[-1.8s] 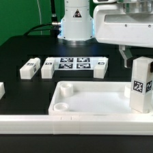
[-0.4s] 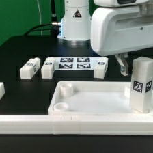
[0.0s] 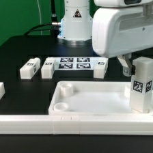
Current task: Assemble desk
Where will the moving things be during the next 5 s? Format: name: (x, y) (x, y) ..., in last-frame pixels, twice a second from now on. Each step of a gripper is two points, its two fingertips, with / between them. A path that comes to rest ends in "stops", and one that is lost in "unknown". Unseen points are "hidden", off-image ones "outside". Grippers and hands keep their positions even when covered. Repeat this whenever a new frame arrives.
gripper: (131, 74)/outside (138, 72)/(150, 68) (137, 71)/(152, 70) (137, 70)/(152, 72) (138, 70)/(151, 73) (132, 69)/outside (129, 72)/outside (129, 74)/outside (136, 74)/outside (138, 73)/(151, 70) (137, 72)/(152, 72)

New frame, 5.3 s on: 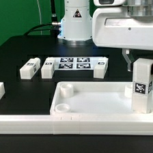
white table leg: (142, 87) (143, 87) (143, 87) (144, 87) (144, 87) (144, 87) (141, 87) (135, 87) (130, 86) (130, 85) (130, 85)
white desk top: (103, 102) (103, 102) (103, 102) (103, 102) (103, 102) (103, 102) (101, 101) (97, 98) (94, 96) (93, 97) (93, 97)
gripper: (137, 71)/(152, 73) (138, 70)/(151, 74) (134, 69)/outside (127, 71)/outside (127, 74)/outside (131, 75)/outside (138, 74)/(152, 72) (135, 72)/(151, 72) (123, 72)/(138, 74) (117, 66)/(148, 71) (112, 52)/(143, 55)

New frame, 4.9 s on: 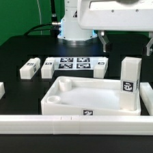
gripper: (112, 52)/(144, 54) (111, 55)/(142, 57) (102, 57)/(129, 59) (91, 60)/(116, 61) (90, 61)/(114, 62) (78, 64)/(102, 64) (80, 65)/(104, 66) (81, 62)/(104, 63) (81, 62)/(104, 63) (87, 67)/(108, 68) (89, 70)/(111, 72)

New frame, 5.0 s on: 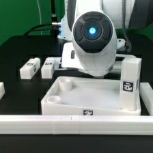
white table leg: (101, 67) (100, 67) (97, 59) (92, 49) (91, 49) (91, 49) (88, 52) (80, 56) (72, 60) (64, 64) (56, 67)
gripper: (89, 70)/(111, 72) (95, 71)/(104, 71) (90, 63)/(100, 63) (87, 50)/(98, 50) (85, 47)/(97, 46) (84, 46)/(96, 45) (81, 38)/(95, 37) (77, 43)/(92, 42) (69, 41)/(84, 40) (51, 47)/(66, 47) (42, 47)/(57, 48)

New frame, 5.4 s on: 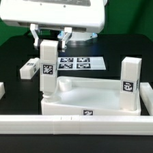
white table leg: (49, 69) (49, 70) (51, 72) (55, 75) (56, 77) (54, 77) stops
gripper: (42, 49)/(57, 50) (45, 50)/(60, 51) (46, 51)/(61, 52) (50, 54)/(64, 55) (50, 58)/(64, 59) (45, 58)/(70, 60) (37, 53)/(69, 56) (34, 48)/(67, 50) (39, 56)/(71, 56) (36, 60)/(69, 58) (43, 62)/(62, 61)

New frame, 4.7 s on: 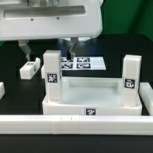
white table leg: (131, 82) (131, 82) (132, 82) (135, 81) (139, 80) (140, 80) stops
white desk top: (93, 96) (93, 96) (94, 96) (97, 96) (100, 96) stops
white table leg: (53, 77) (53, 77) (54, 77) (57, 77) (60, 78) (61, 78) stops
gripper: (35, 60)/(67, 59) (45, 62)/(60, 62) (46, 62)/(60, 62) (50, 61)/(60, 64) (56, 61)/(61, 65) (56, 60)/(65, 67) (52, 61)/(75, 66) (47, 63)/(78, 63) (47, 66)/(76, 63) (55, 65)/(69, 64) (55, 64)/(68, 65)

